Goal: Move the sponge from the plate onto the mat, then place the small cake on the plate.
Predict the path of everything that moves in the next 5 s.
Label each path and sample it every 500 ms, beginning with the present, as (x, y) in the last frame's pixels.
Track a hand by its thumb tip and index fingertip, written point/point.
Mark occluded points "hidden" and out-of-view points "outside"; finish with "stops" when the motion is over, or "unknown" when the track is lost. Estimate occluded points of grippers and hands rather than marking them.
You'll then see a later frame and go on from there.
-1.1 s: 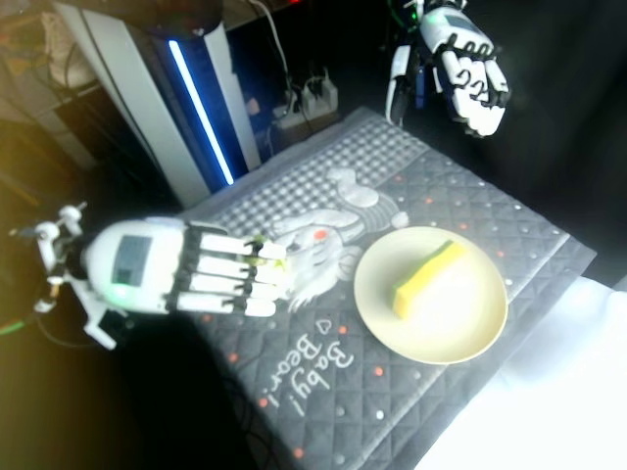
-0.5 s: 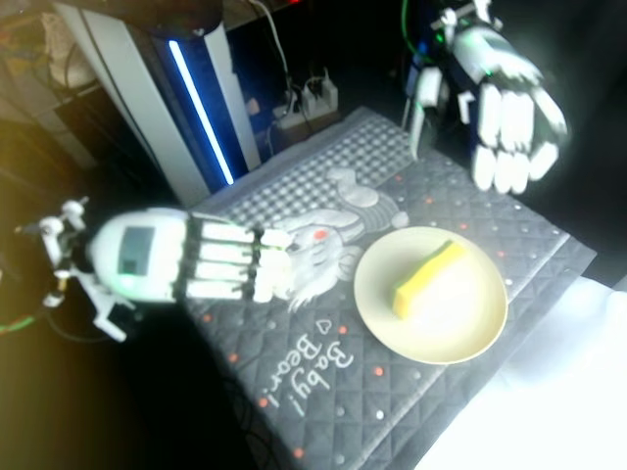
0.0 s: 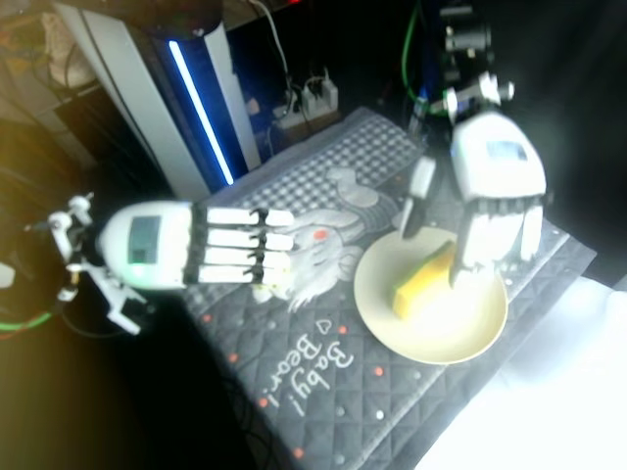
yellow and green sponge: (433, 282) (412, 240) (391, 197) (376, 178) (372, 173) (371, 169) (369, 166) stops
small cake with green topping: (268, 271) (268, 271) (268, 271) (268, 271) (268, 271) hidden hidden hidden hidden (428, 274) (428, 274)
left robot hand: (235, 225)/(293, 218) (238, 227)/(295, 221) (240, 229)/(296, 223) (248, 236)/(303, 230) (257, 243)/(308, 227) (281, 243)/(322, 222) (315, 241)/(344, 221) (390, 245)/(412, 229) (427, 256)/(464, 247) (368, 240)/(440, 231) (284, 230)/(367, 228)
right robot hand: (406, 237)/(457, 283) (398, 206)/(433, 239) (391, 174)/(410, 194) (382, 159)/(394, 175) (362, 157)/(393, 186) (351, 153)/(396, 187) (349, 146)/(397, 174) (344, 148)/(388, 178) (339, 153)/(375, 192) (351, 140)/(393, 169) (367, 121)/(418, 137)

